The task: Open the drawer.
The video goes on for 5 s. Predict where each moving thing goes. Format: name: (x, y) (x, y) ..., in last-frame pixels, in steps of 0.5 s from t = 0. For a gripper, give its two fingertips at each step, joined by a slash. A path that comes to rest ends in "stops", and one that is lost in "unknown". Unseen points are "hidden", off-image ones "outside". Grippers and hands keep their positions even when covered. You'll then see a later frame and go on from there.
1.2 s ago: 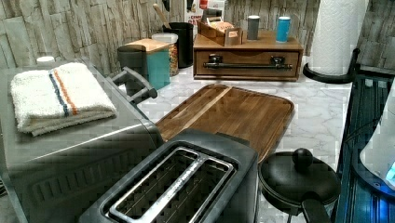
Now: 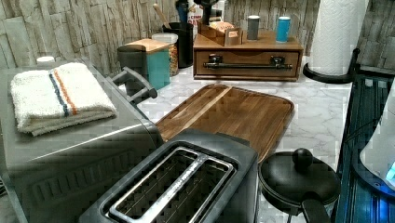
robot gripper: (185, 26)/(203, 23) (206, 34)/(218, 28) (226, 43)/(233, 33) (232, 49)/(237, 38) (238, 55)/(243, 45) (245, 61)/(248, 50) (242, 64)/(247, 53) (244, 71)/(249, 59) (249, 82)/(253, 69) (253, 87)/(256, 75) (251, 90)/(254, 79)

